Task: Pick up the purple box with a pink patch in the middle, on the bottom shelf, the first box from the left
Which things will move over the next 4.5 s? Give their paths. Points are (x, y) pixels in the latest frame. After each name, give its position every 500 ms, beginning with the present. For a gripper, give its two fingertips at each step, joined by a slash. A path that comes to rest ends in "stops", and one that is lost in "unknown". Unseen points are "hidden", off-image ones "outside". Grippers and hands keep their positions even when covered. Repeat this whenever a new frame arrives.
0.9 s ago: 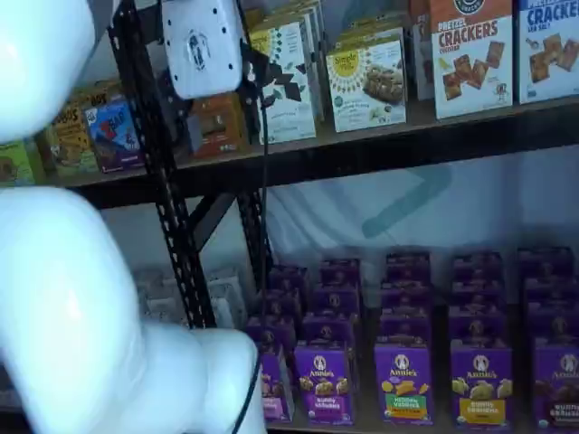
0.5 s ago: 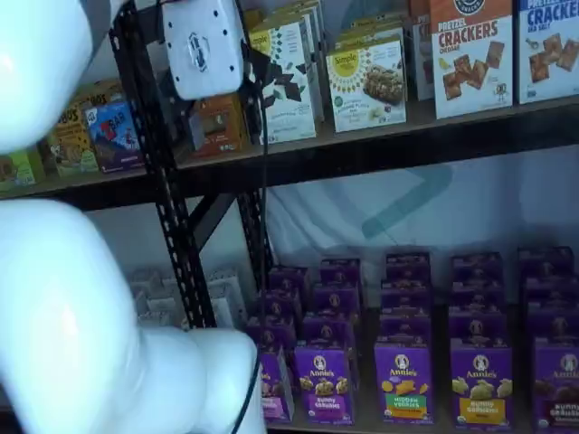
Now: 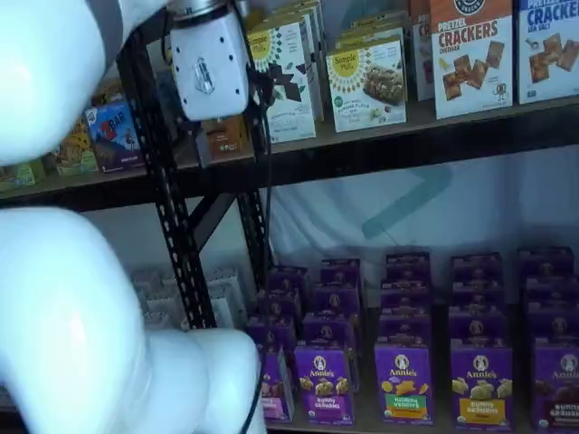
gripper: (207, 159)/(257, 153) (213, 197)/(261, 194) (224, 239)/(268, 236) (233, 279)/(274, 276) (238, 313)/(277, 312) (243, 332)/(280, 333) (250, 344)/(286, 347) (256, 352)/(291, 355) (261, 348)/(295, 349) (263, 351)/(296, 353)

